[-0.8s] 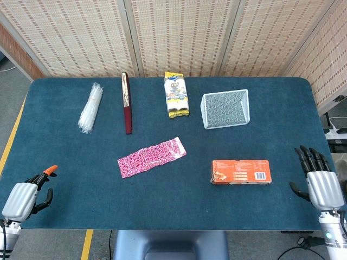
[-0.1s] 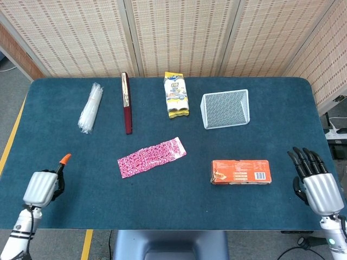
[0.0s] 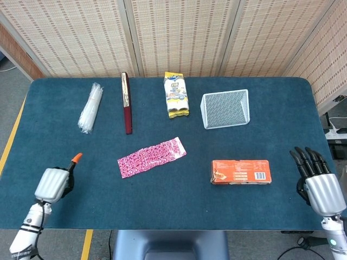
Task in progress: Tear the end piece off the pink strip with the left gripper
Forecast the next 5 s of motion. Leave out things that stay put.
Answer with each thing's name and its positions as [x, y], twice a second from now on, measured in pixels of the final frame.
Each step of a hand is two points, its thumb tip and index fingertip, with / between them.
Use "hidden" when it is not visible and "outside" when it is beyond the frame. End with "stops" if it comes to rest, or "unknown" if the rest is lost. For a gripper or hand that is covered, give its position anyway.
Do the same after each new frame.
pink patterned card: [126, 167] [126, 167] [125, 167] [123, 167] [112, 167] [100, 169] [91, 171] [83, 174] stops
pink patterned card: [127, 166] [127, 166] [127, 166] [126, 166] [121, 165] stops
left robot hand: [72, 171]/[81, 154] [115, 175]/[127, 159] [117, 177]/[130, 162] [118, 178]/[130, 165] [108, 178]/[119, 165] [97, 178]/[107, 166] [90, 177]/[97, 165] [88, 175]/[94, 164] [103, 171]/[112, 160] [109, 170]/[116, 160] [110, 171]/[117, 162]
right robot hand: [301, 179]/[290, 151] [309, 181]/[300, 174] [312, 182]/[299, 175] [313, 182]/[297, 175] [309, 182]/[293, 176] [305, 182]/[289, 176] stops

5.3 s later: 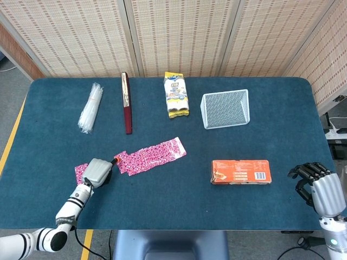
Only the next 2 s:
pink patterned card: [123, 162] [123, 161] [114, 160] [106, 159] [102, 159]
left robot hand: [111, 171]/[119, 159] [114, 173]/[123, 161] [107, 173]/[115, 161] [99, 171]/[107, 158] [97, 169]/[104, 155]

